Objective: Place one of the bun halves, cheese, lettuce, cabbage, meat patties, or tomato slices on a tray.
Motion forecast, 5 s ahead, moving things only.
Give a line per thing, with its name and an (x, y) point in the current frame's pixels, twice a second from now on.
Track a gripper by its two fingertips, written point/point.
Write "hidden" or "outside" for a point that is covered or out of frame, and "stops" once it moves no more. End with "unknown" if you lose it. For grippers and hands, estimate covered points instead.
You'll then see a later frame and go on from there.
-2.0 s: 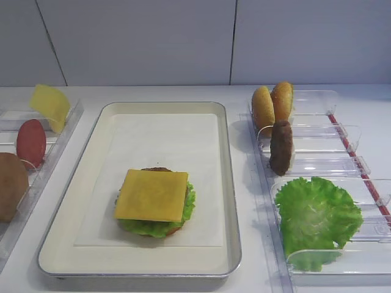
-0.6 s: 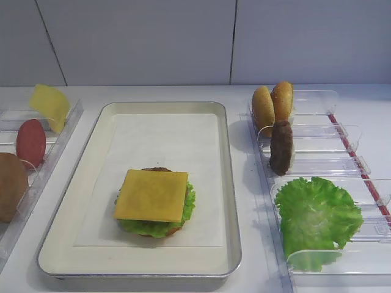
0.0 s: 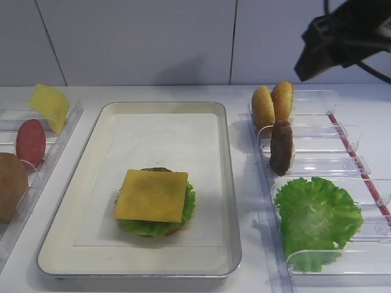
sesame top bun half: (263, 111) (263, 111) (263, 111) (263, 111) (263, 110) (268, 61) (270, 62) (242, 103) (195, 132) (150, 153) (142, 167)
robot's right gripper: (303, 69)/(334, 59) (252, 73)/(280, 60) (245, 98)/(270, 90) (247, 102)/(266, 96) (250, 98)/(263, 94) (256, 43)/(271, 39) (257, 42)/(273, 40) (241, 78)/(257, 81) (183, 95)/(196, 103) (150, 120)/(161, 130) (149, 143)/(158, 152)

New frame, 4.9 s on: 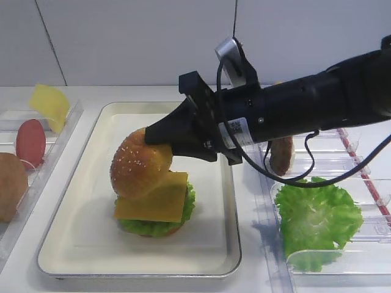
sesame top bun half: (141, 163) (145, 175) (146, 177) (149, 181) (156, 184) (159, 183) stops
robot's right gripper: (148, 135)/(157, 145) (151, 148)/(160, 156) (152, 154)/(161, 163) (152, 152)/(167, 165) (156, 155)/(180, 170) (167, 148)/(194, 155) (204, 100)/(231, 84) (285, 123)/(313, 99) (352, 105)/outside outside outside

